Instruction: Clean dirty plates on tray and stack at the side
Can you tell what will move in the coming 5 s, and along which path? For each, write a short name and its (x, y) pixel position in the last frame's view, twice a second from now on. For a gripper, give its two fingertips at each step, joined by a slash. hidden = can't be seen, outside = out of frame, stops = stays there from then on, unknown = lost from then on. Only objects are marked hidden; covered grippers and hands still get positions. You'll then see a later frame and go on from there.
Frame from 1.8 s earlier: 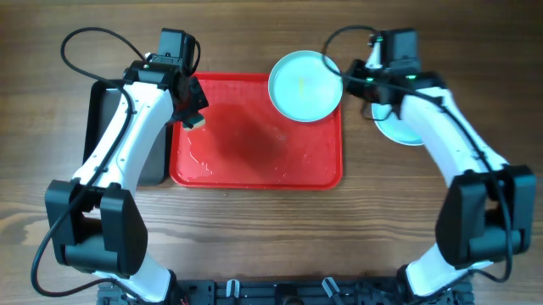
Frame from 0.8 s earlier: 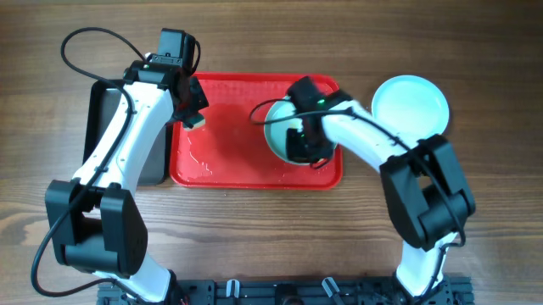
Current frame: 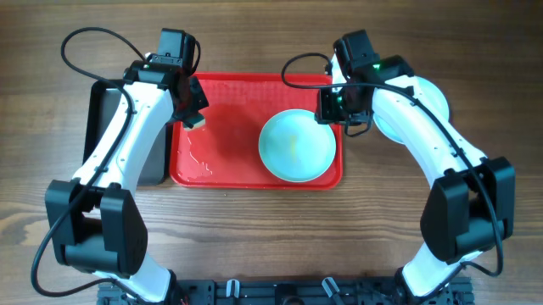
light blue plate: (297, 146) (297, 146) (297, 146) (285, 144) (260, 142) (241, 140) (240, 139) (239, 140) (236, 142) (239, 141) (241, 136)
green and yellow sponge: (193, 120) (194, 120) (194, 119) (196, 119) (198, 119) (205, 127) (227, 147) (247, 143) (226, 148) (255, 152) (248, 138)
robot's left gripper: (186, 108)/(186, 108) (186, 107)/(186, 107) (186, 107)/(186, 107) (186, 106)/(187, 106) (187, 106)/(187, 106) (202, 112)/(202, 112) (224, 139)/(224, 139) (252, 129)/(252, 129) (217, 146)/(217, 146) (264, 141)/(265, 141) (220, 129)/(220, 129)
robot's right gripper: (317, 118)/(334, 119) (326, 138)/(342, 137) (329, 138)/(341, 137) (322, 145)/(331, 144) (297, 138)/(297, 138) (275, 136)/(275, 136) stops

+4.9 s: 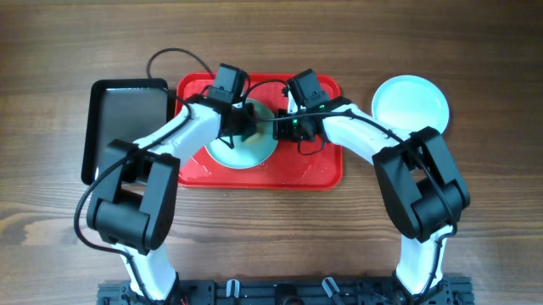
light blue plate: (241, 134) (240, 142) (241, 137) (235, 140) (238, 136) (239, 136) (234, 141) (237, 137) (242, 130) (243, 149) (266, 114)
green and yellow sponge: (251, 131) (240, 156) (261, 142) (230, 139) (221, 134) (253, 135) (236, 157) (246, 143) (262, 119) (161, 115) (149, 131)
robot's left gripper: (242, 124)/(242, 124) (221, 155)/(221, 155) (265, 135)/(265, 135) (222, 119)/(222, 119) (216, 132)/(216, 132) (268, 129)/(268, 129) (241, 157)/(241, 157) (200, 137)/(201, 137) (258, 112)/(258, 112) (154, 103)/(154, 103) (142, 119)/(143, 119)
robot's right gripper: (276, 133)/(276, 133) (273, 136)/(273, 136) (275, 134)/(276, 134) (274, 133)/(275, 133) (272, 136)/(272, 136) (276, 134)/(276, 134) (269, 140)/(269, 140) (269, 139)/(269, 139) (274, 134)/(275, 134) (279, 144)/(280, 144) (306, 105)/(306, 105)

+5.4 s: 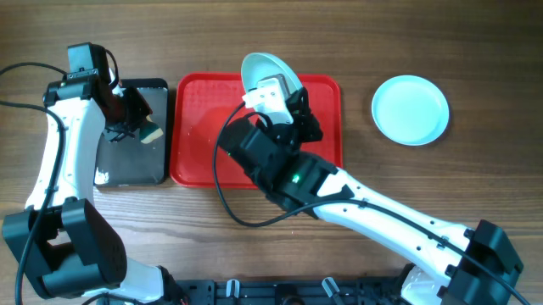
light blue plate: (273, 90) (273, 108) (319, 86) (369, 99) (410, 109) stops
green and yellow sponge: (149, 131) (149, 131) (169, 130) (175, 129) (165, 127) (139, 135) (134, 131) stops
robot's left gripper: (143, 120)/(143, 120) (143, 120)/(143, 120) (164, 118)/(164, 118) (191, 113)/(191, 113) (159, 113)/(159, 113) (128, 122)/(134, 120) (105, 108)/(148, 102) (86, 76)/(135, 69) stops
robot's right gripper: (303, 89)/(304, 89) (299, 107)/(299, 107) (367, 88)/(368, 88) (442, 119)/(442, 119) (423, 116)/(444, 132) (420, 94)/(449, 112) (424, 80)/(460, 95) (415, 128)/(460, 135) (433, 134)/(492, 135) (373, 160)/(418, 149) (371, 161)/(414, 151)

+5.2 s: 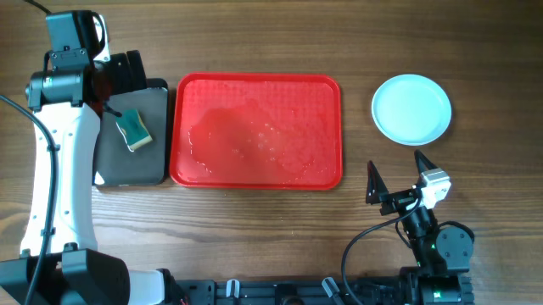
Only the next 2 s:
robot's left gripper: (86, 76)/(135, 69) (84, 76)/(144, 73) (109, 121)/(165, 123) (134, 154)/(182, 157) (140, 160)/(186, 162)

